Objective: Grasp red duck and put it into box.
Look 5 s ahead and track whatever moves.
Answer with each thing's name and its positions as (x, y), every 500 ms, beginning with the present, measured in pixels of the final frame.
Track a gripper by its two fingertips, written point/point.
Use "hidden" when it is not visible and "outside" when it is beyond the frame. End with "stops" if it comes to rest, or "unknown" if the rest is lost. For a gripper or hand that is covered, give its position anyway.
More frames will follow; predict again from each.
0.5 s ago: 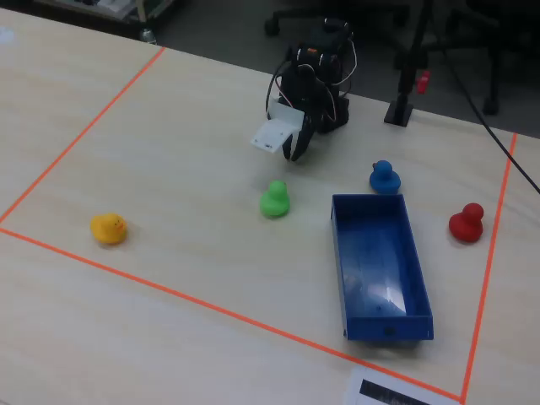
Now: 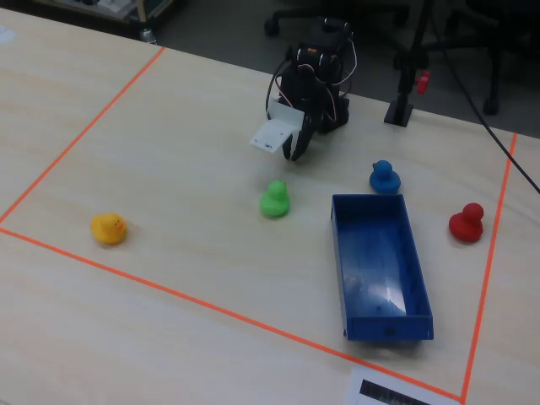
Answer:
gripper: (289, 161)/(290, 161) (289, 161)/(290, 161) (287, 160)/(287, 160) (291, 161)/(291, 161) (286, 136)/(303, 141) (369, 125)/(410, 126) (445, 164)/(492, 160) (452, 199)/(497, 198) (459, 208)/(503, 208) (461, 218)/(502, 219) (464, 221)/(474, 221)

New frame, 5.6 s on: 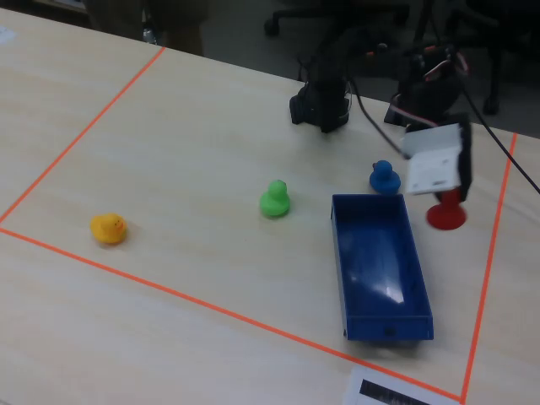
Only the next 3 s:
red duck: (447, 209) (363, 252) (365, 283) (371, 280) stops
gripper: (450, 206)/(458, 205) (366, 248)/(374, 249) (362, 260)/(383, 265) (327, 190)/(327, 190) (296, 157)/(296, 157) (295, 168)/(295, 168) (297, 163)/(297, 163)

